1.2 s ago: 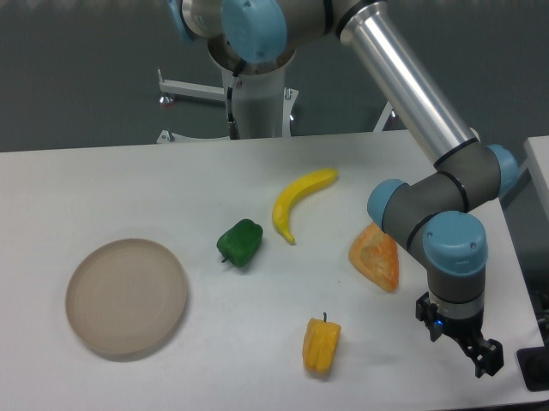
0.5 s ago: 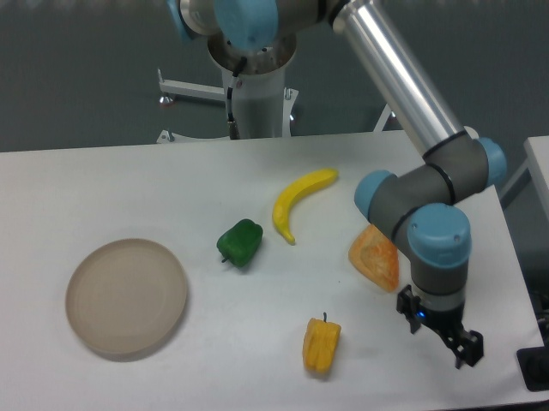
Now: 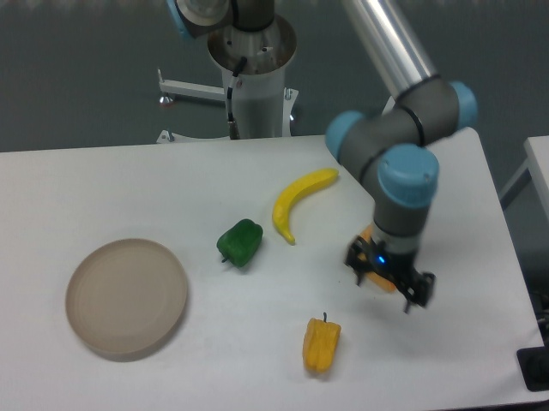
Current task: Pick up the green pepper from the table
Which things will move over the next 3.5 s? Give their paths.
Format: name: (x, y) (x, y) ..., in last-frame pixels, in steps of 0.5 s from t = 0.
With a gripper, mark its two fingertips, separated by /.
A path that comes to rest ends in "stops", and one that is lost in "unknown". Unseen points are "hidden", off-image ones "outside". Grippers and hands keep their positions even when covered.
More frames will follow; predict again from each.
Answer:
green pepper: (240, 242) (240, 242) (240, 242) (240, 242) (238, 241) (235, 242) (291, 247) (347, 252)
gripper: (408, 308)/(364, 283) (326, 257)/(284, 236) (269, 236)/(233, 212) (259, 239)/(224, 215) (254, 241)/(222, 219) (247, 240)/(234, 231) (286, 248)/(274, 240) (362, 247)/(350, 240)

